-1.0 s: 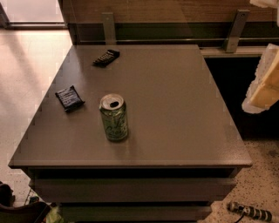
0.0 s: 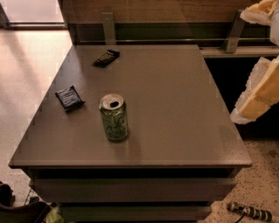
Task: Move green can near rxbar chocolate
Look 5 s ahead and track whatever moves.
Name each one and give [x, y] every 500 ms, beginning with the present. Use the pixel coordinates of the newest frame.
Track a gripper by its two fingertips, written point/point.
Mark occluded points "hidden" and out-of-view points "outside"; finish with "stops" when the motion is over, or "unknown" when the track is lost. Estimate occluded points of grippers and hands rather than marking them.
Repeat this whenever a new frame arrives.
robot gripper: [235, 118]/[242, 15] [206, 124]/[217, 35] [181, 133]/[197, 58] [167, 140]/[184, 71] [156, 145]/[174, 75] [145, 145]/[164, 81] [131, 145]/[151, 86] [121, 145]/[139, 88] [111, 145]/[127, 91] [106, 129]/[118, 99] [105, 126]/[116, 101]

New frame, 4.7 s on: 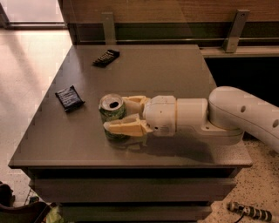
green soda can: [114, 118] [112, 118] [114, 108] [116, 87] [113, 62] [113, 47] [117, 43] [122, 43] [124, 48] stops
robot gripper: [106, 126]/[117, 101] [105, 126]/[116, 101] [107, 115]/[117, 91] [109, 93]/[119, 72] [107, 66]/[116, 49] [107, 49]/[115, 35] [111, 44]/[119, 32] [115, 43]/[124, 33] [117, 48]/[126, 39] [117, 51]/[126, 41] [116, 51]/[125, 42]

